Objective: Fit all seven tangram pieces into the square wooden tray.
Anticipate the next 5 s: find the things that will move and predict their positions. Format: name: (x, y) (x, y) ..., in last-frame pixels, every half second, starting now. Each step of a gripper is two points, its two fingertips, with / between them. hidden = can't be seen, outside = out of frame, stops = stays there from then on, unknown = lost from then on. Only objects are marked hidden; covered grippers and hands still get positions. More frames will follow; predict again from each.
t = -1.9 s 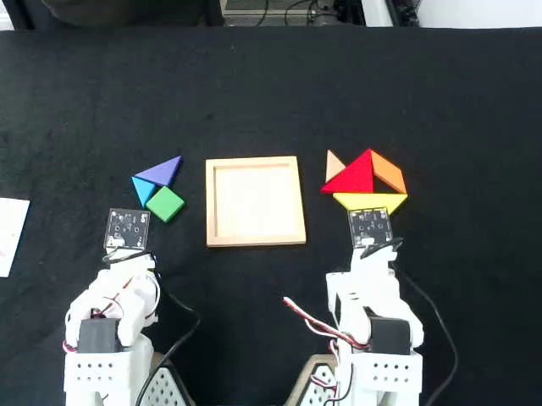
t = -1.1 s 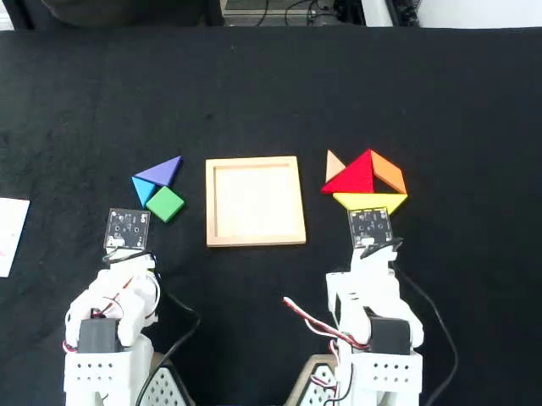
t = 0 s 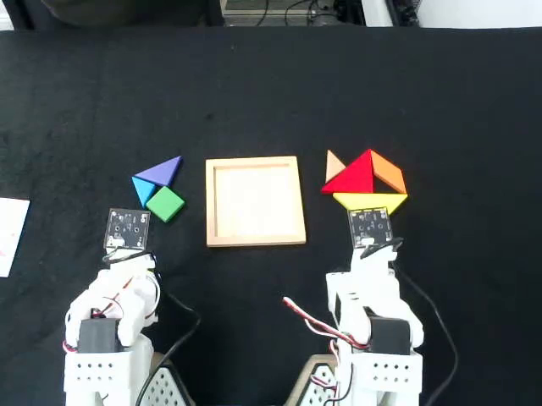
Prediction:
left gripper: (139, 262)/(132, 262) (139, 262)/(132, 262) (133, 255)/(126, 255) (129, 229)/(110, 230) (127, 211)/(109, 211) (129, 199)/(110, 195) (144, 199)/(117, 201) (144, 199)/(118, 206) (143, 197)/(118, 205) stops
right gripper: (357, 261)/(364, 261) (357, 261)/(364, 261) (357, 261)/(364, 261) (343, 218)/(364, 224) (335, 213)/(360, 219) (331, 214)/(356, 221) (360, 211)/(385, 220) (354, 190)/(379, 186) (370, 204)/(387, 190) (386, 217)/(395, 195) (382, 221)/(385, 195)

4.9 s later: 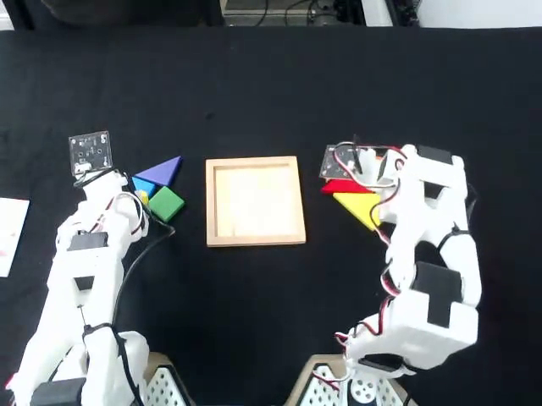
large yellow triangle: (371, 207) (368, 206) (365, 212) (363, 224) (360, 234) (359, 235) stops
right gripper: (383, 221)/(386, 195) (379, 220)/(379, 194) (379, 222)/(379, 197) (377, 232)/(373, 208) (374, 241)/(369, 217) (373, 243)/(367, 219) (372, 246)/(365, 221) (372, 249)/(363, 225) (372, 252)/(362, 230) (370, 250)/(362, 233) (368, 246)/(360, 229)

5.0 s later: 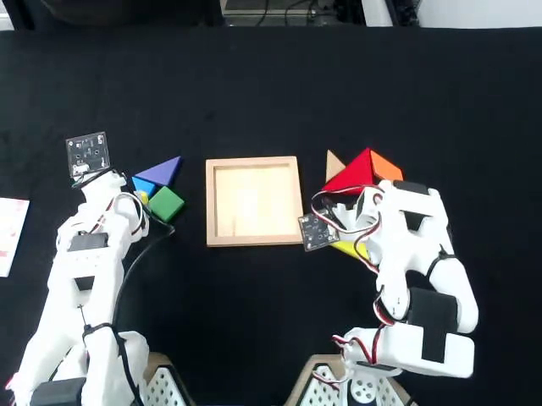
large yellow triangle: (356, 238) (345, 227) (335, 216) (236, 198) (190, 189) (188, 187) (188, 187) (188, 187) (188, 187) (191, 189) (192, 190)
green square: (165, 204) (165, 204) (165, 204) (160, 202) (155, 200) stops
small blue triangle: (144, 190) (144, 190) (144, 190) (138, 188) (129, 185) hidden hidden hidden hidden hidden (125, 184)
left gripper: (142, 194)/(118, 205) (142, 194)/(118, 205) (142, 194)/(118, 205) (142, 194)/(118, 205) (144, 193)/(119, 204) (157, 182)/(131, 192) (162, 174)/(137, 180) (166, 172)/(141, 176) (171, 172)/(147, 173) (174, 172)/(149, 172) (167, 163)/(142, 163)
right gripper: (368, 246)/(360, 229) (352, 237)/(349, 219) (336, 227)/(338, 208) (280, 229)/(277, 211) (266, 228)/(260, 209) (267, 220)/(272, 204) (277, 224)/(291, 210) (285, 229)/(301, 216) stops

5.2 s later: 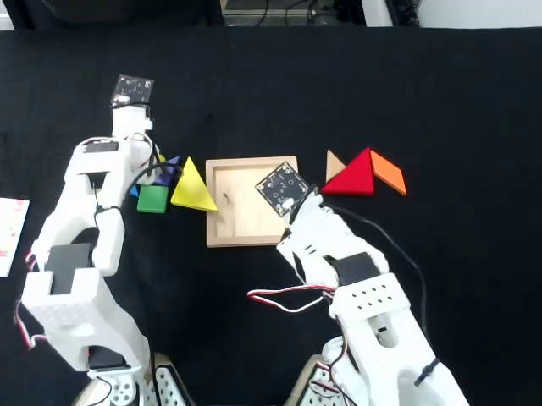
large yellow triangle: (192, 190) (192, 190) (192, 190) (206, 214) (219, 239) (221, 239) (222, 239) (222, 239) (222, 239) (226, 226) (238, 217)
left gripper: (162, 157)/(137, 157) (167, 156)/(141, 156) (176, 171)/(151, 171) (189, 192)/(166, 188) (202, 212)/(182, 205) (207, 218)/(186, 213) (212, 224)/(191, 221) (218, 229)/(196, 228) (220, 234)/(200, 230) (226, 220)/(210, 213) (242, 212)/(229, 203)
right gripper: (285, 229)/(301, 217) (285, 229)/(301, 217) (285, 229)/(301, 217) (285, 229)/(301, 217) (285, 229)/(301, 217) (299, 221)/(316, 210) (312, 213)/(331, 204) (315, 211)/(334, 202) (315, 211)/(334, 202) (315, 211)/(334, 202) (324, 206)/(343, 199)

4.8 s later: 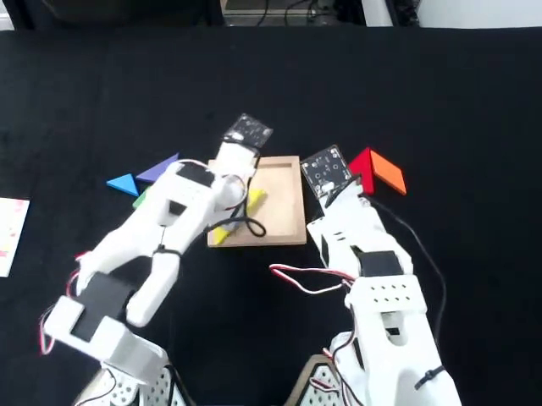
large yellow triangle: (232, 211) (248, 225) (248, 225) (248, 224) (251, 227) (256, 232) (258, 234) hidden hidden (263, 222) (257, 222)
left gripper: (235, 206)/(221, 199) (254, 220)/(241, 210) (245, 214)/(233, 204) (236, 208)/(225, 199) (244, 212)/(233, 203) (261, 222)/(252, 213) (269, 216)/(261, 206) (273, 224)/(264, 216) (271, 231)/(263, 224) (260, 211)/(252, 205) (243, 195)/(235, 190)
right gripper: (315, 211)/(334, 202) (337, 198)/(358, 194) (356, 194)/(378, 193) (374, 189)/(398, 192) (382, 188)/(406, 191) (382, 188)/(406, 191) (382, 188)/(406, 191) (384, 188)/(408, 192) stops

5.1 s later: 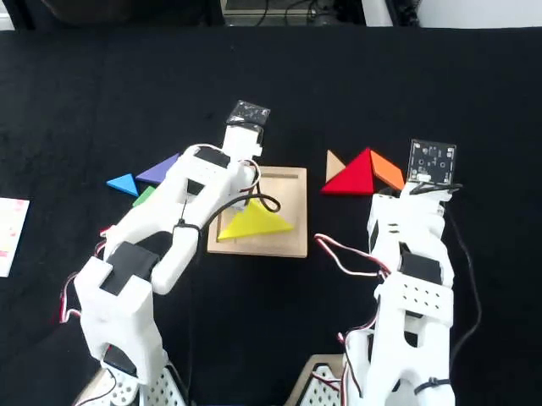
large yellow triangle: (255, 222) (262, 237) (263, 239) (264, 241) (265, 235) (266, 224) (267, 217) stops
square wooden tray: (259, 211) (261, 214) (262, 216) (263, 218) (264, 213) (264, 203) (263, 197) stops
left gripper: (240, 192)/(231, 188) (261, 211)/(253, 206) (257, 193)/(249, 188) (253, 175)/(246, 171) (266, 177)/(259, 172) (268, 173)/(260, 168) (270, 169)/(254, 164) (278, 173)/(256, 166) (278, 175)/(255, 169) (276, 173)/(253, 168) (267, 171)/(252, 166)

